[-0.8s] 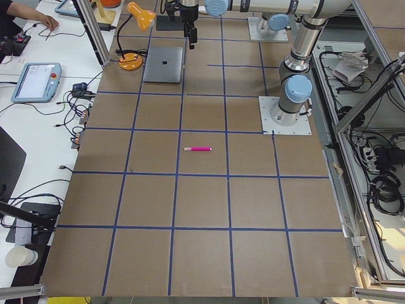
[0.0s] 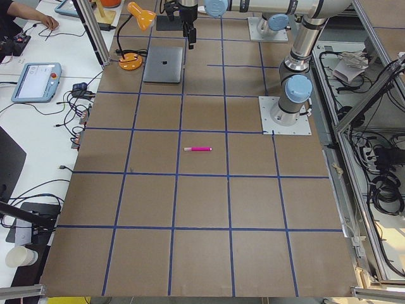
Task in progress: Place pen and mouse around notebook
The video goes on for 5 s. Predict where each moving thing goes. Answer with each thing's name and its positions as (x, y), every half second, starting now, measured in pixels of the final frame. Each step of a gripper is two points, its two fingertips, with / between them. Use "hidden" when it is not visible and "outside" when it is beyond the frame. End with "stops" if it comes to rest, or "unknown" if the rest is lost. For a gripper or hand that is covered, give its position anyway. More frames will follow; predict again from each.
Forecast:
pink pen: (198, 149) (198, 149) (198, 149) (198, 149) (198, 149) (198, 149) (198, 149) (198, 149) (198, 149) (197, 143) (195, 132)
white computer mouse: (204, 9) (204, 9) (204, 9) (204, 9) (204, 9) (204, 9) (204, 9) (204, 9) (204, 8) (196, 10) (183, 14)
right gripper: (191, 49)/(191, 44) (189, 49)/(189, 44) (189, 50)/(189, 45) (189, 52)/(189, 47) (196, 87)/(196, 81) (203, 121)/(203, 115) (207, 146)/(207, 140) (205, 149)/(205, 143) (202, 153)/(202, 147) (200, 146)/(200, 141) (199, 134)/(197, 130)
left gripper: outside outside outside outside outside outside (204, 12)/(204, 7) (204, 11)/(204, 6) (205, 10)/(205, 6) (197, 12)/(197, 8) (184, 16)/(183, 11)

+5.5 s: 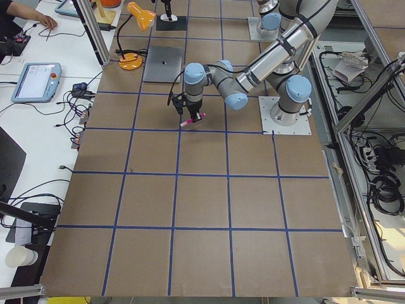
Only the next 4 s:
pink pen: (193, 120) (191, 80) (196, 71) (203, 64) stops
right gripper: (197, 121)/(194, 118) (193, 79)/(190, 77) (199, 69)/(195, 69) (205, 63)/(201, 63) (208, 56)/(203, 54) (203, 49)/(201, 45) (195, 47)/(195, 42) (190, 48)/(191, 43) (190, 47)/(191, 42)
left gripper: (170, 20)/(169, 15) (169, 23)/(168, 18) (172, 15)/(172, 10) (175, 6)/(175, 2) outside outside outside outside outside

